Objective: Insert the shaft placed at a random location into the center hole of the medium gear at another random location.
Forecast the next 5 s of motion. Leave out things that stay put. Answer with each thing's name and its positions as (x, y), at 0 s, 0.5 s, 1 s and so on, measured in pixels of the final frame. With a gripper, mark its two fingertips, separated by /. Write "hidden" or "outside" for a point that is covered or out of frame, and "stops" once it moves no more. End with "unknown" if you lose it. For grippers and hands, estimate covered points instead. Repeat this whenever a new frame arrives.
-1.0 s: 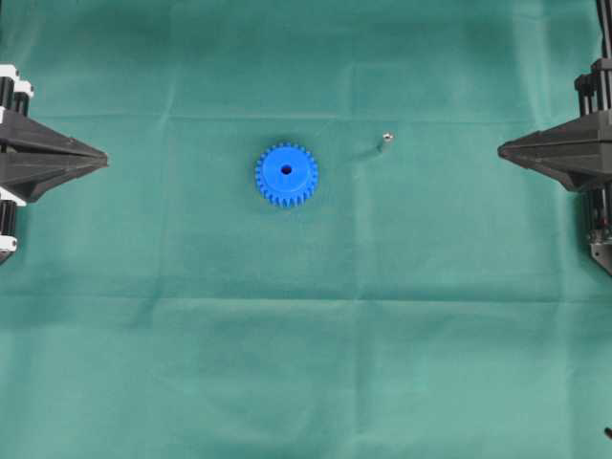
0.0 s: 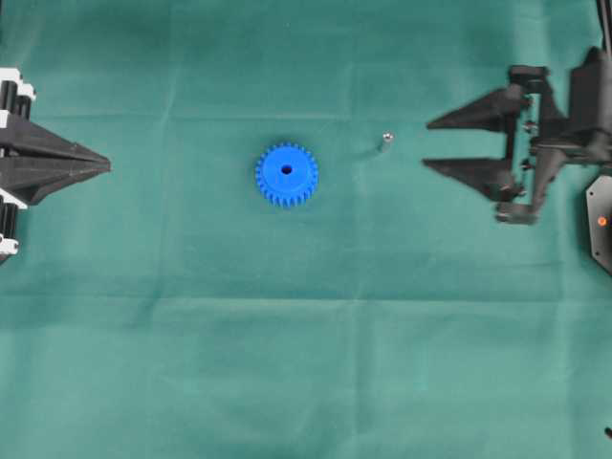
small metal shaft: (385, 142) (385, 142) (385, 143) (383, 142) (380, 136) (387, 124) (352, 134) (317, 143) (287, 152) (282, 161) (280, 157)
right gripper: (427, 125)/(423, 162) (394, 121)/(382, 165) (387, 127)/(376, 163) (383, 134)/(379, 143) (380, 125)/(377, 136) (389, 110)/(385, 122) (353, 121)/(350, 132) (316, 132)/(313, 143) (284, 141)/(282, 153) (280, 151)/(277, 162) (277, 146)/(274, 159)

